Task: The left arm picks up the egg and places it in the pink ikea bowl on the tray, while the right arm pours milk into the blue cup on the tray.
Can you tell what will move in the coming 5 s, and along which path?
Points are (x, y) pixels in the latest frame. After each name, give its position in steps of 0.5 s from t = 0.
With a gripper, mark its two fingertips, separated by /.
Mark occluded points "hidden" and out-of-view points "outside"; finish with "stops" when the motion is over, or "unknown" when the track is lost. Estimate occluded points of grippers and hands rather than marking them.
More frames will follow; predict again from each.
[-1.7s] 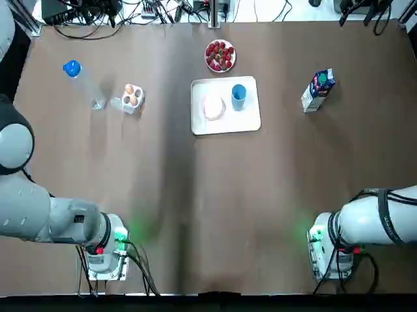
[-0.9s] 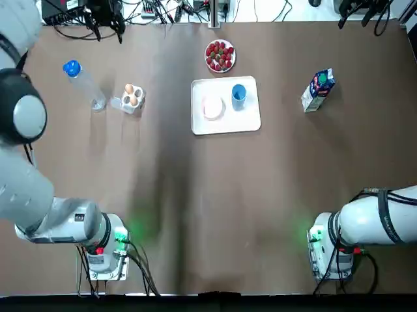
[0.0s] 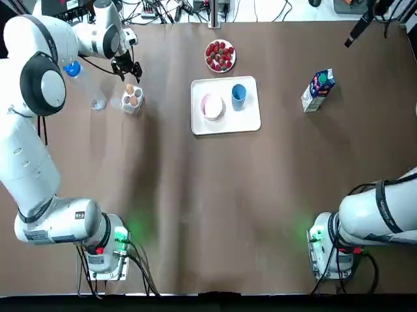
brown egg: (129, 89) (129, 89) (130, 89) (130, 90) (130, 92) (130, 93) (129, 96) stops
brown egg: (134, 100) (134, 101) (134, 102) (135, 102) (135, 103) (134, 105) (135, 107) stops
left gripper: (123, 81)/(139, 83) (125, 84)/(139, 86) (126, 87)/(139, 88) (126, 87)/(137, 89) (126, 89)/(136, 90) (126, 90)/(136, 91) (127, 92)/(133, 93) (127, 92)/(133, 94) (126, 94)/(133, 96) (125, 97)/(132, 98) (124, 98)/(132, 99)
right gripper: (347, 46)/(349, 43) (342, 53)/(347, 60) (337, 59)/(344, 75) (333, 63)/(340, 81) (331, 70)/(337, 91) (329, 77)/(332, 98) (326, 81)/(328, 102) (324, 82)/(326, 103) (321, 83)/(324, 103) (319, 84)/(321, 104) (317, 85)/(319, 104)

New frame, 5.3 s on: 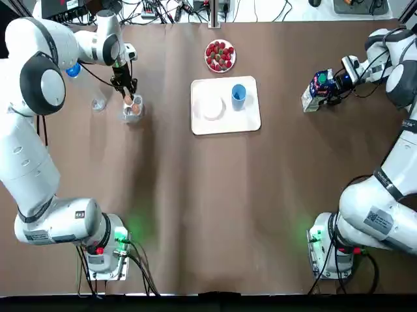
brown egg: (128, 99) (128, 95) (129, 77) (149, 73) (183, 88) (203, 102) (209, 107) (211, 109) (213, 110) (215, 108) (217, 106)
blue and white milk carton: (317, 91) (316, 90) (315, 77) (311, 64) (297, 57) (280, 59) (272, 62) (270, 66) (268, 69) (270, 69) (279, 66)
left gripper: (124, 98)/(132, 99) (123, 92)/(132, 93) (124, 75)/(133, 76) (144, 72)/(153, 70) (179, 88)/(188, 84) (199, 103)/(208, 99) (203, 106)/(214, 100) (204, 104)/(215, 96) (192, 90)/(207, 81) (156, 60)/(174, 58) (123, 39)/(143, 43)
right gripper: (317, 87)/(319, 103) (315, 86)/(317, 100) (313, 74)/(317, 87) (309, 62)/(314, 74) (296, 55)/(301, 66) (281, 55)/(284, 65) (275, 58)/(277, 68) (274, 61)/(274, 72) (272, 64)/(273, 74) (274, 63)/(274, 74) (282, 60)/(284, 71)

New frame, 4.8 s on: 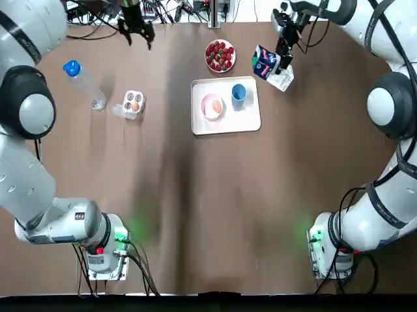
blue and white milk carton: (272, 68) (288, 61) (306, 61) (314, 64) (317, 69) (320, 74) (323, 79) (324, 84) (324, 88) stops
left gripper: (130, 45)/(149, 50) (113, 29)/(133, 33) (98, 31)/(120, 33) (90, 33)/(114, 34) stops
right gripper: (277, 62)/(277, 73) (290, 57)/(294, 68) (304, 58)/(309, 68) (312, 62)/(315, 73) (316, 66)/(318, 78) (318, 70)/(320, 83) (321, 75)/(322, 88) (322, 79)/(323, 93) (322, 83)/(324, 97) (322, 83)/(324, 100) (323, 81)/(326, 102)

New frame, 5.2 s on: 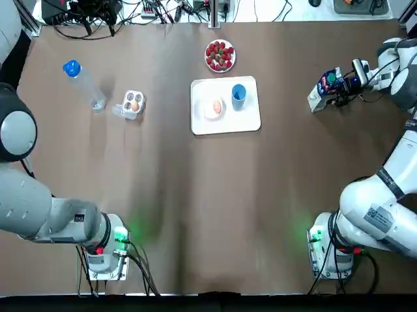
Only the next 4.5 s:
right gripper: (323, 81)/(326, 103) (326, 81)/(329, 103) (334, 83)/(338, 104) (344, 80)/(350, 98) (349, 71)/(355, 84) (352, 59)/(356, 67) (347, 51)/(352, 52) (336, 42)/(346, 41) (327, 29)/(344, 29) (324, 21)/(344, 21)

